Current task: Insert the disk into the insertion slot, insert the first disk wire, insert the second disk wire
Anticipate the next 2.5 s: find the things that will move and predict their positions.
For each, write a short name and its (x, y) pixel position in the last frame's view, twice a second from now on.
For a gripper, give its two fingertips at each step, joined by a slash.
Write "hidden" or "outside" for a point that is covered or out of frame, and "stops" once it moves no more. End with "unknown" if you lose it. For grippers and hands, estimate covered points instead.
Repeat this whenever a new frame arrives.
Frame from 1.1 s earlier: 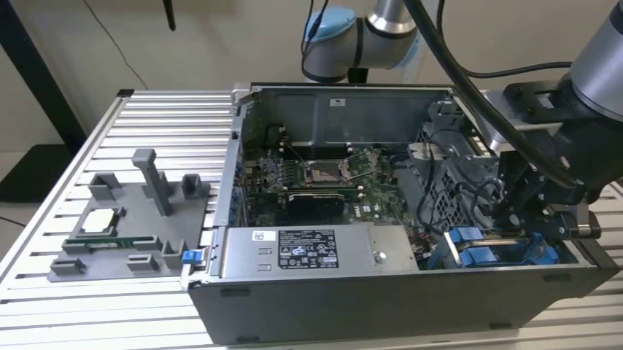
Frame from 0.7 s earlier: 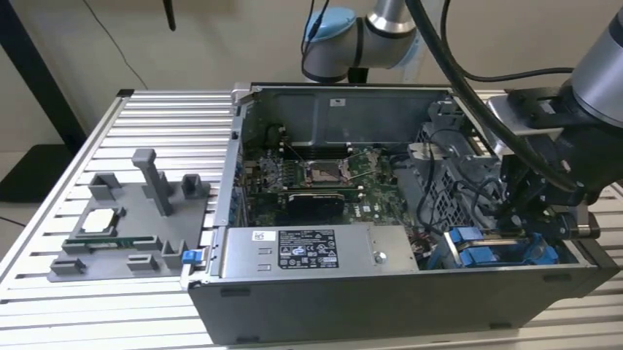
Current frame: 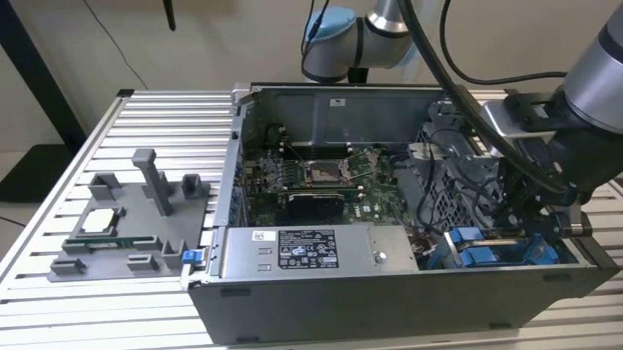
gripper: (502, 222)/(502, 222) (501, 225)/(501, 225) (501, 226)/(501, 226) (500, 229)/(500, 229) (497, 183)/(529, 248) (506, 170)/(540, 236)

